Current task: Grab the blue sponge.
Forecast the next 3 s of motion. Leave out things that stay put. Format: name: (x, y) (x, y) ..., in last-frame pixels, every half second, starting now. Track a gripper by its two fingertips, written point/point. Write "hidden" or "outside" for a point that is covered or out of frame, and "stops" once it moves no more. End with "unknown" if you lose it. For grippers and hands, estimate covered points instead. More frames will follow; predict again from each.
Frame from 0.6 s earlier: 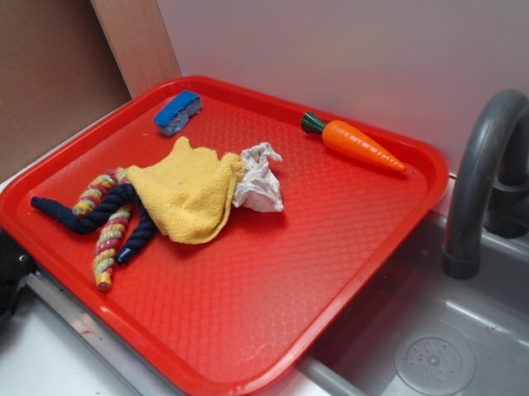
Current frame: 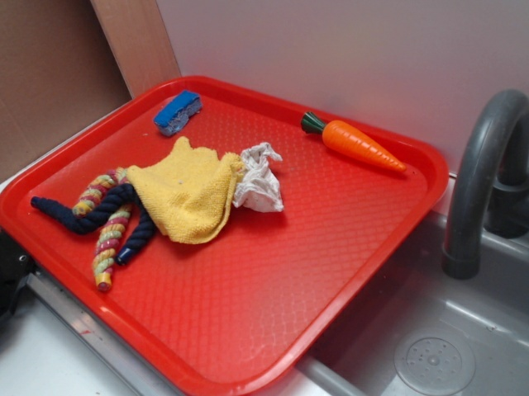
blue sponge: (177, 113) (177, 113) (177, 113) (179, 115) (160, 82) (135, 39) (120, 14)
robot's right gripper: outside (70, 36)/(112, 38) (146, 93)/(185, 92) (162, 120)/(198, 127) (173, 131)/(198, 137) (155, 93)/(184, 97) (100, 5)/outside

